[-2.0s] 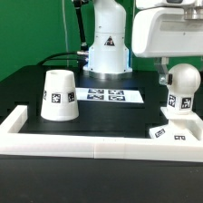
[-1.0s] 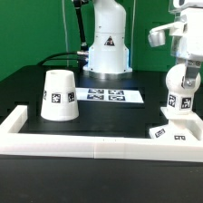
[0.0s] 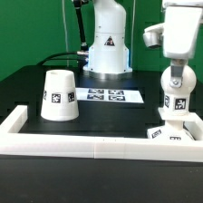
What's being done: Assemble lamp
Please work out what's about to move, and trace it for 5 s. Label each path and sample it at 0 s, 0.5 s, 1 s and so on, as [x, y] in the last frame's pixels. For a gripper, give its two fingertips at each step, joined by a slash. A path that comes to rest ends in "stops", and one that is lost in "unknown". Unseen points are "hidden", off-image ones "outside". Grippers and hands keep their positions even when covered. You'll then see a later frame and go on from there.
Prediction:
white light bulb: [178, 89] [179, 89] [182, 88] [180, 88] [179, 87] [179, 87] [177, 87] [174, 87] stops
white lamp base: [173, 130] [174, 130] [176, 130] [177, 130] [174, 129] [171, 128] [169, 128] stops
gripper: [176, 86]/[178, 83] [170, 85]/[190, 85] [167, 84]/[194, 85] [162, 83]/[196, 86] [164, 84]/[197, 87] [170, 84]/[193, 89] [173, 84]/[191, 89] [174, 79]/[201, 84] [161, 74]/[190, 77] [149, 74]/[182, 76] [126, 72]/[160, 74]

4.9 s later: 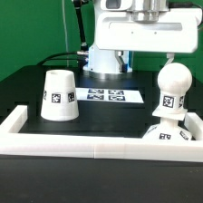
white lamp shade: [60, 96] [60, 96] [60, 96] [60, 96] [60, 96] [65, 93] [79, 87] [92, 81] [118, 56] [124, 49] [147, 33]
gripper: [127, 72]/[160, 74] [112, 71]/[145, 74] [70, 65]/[103, 67] [63, 67]/[95, 70] [60, 75]/[91, 78] [64, 80]/[84, 83] [76, 84]/[78, 84] [97, 75]/[99, 75] [139, 38]/[142, 38] [141, 35]/[144, 35] [163, 17]/[165, 17]

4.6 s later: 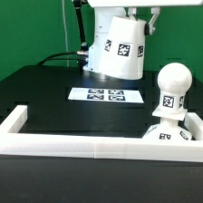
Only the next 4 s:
white lamp shade: [125, 49] [153, 29] [173, 35] [175, 52] [172, 68] [170, 81] [167, 86] [162, 89] [158, 92]
white light bulb: [174, 87] [174, 87] [174, 87] [171, 88] [168, 88] [167, 88] [165, 88] [161, 88] [158, 88]
white lamp base: [168, 129] [168, 129] [168, 129] [166, 130] [163, 130] [162, 130] [161, 130] [157, 130] [154, 130]
gripper: [142, 34]/[145, 34] [170, 14]/[172, 14] [195, 19]/[197, 19] [194, 44]/[197, 44] [193, 46]/[196, 46] [190, 67]/[193, 67] [183, 66]/[201, 67] [176, 62]/outside [200, 57]/outside

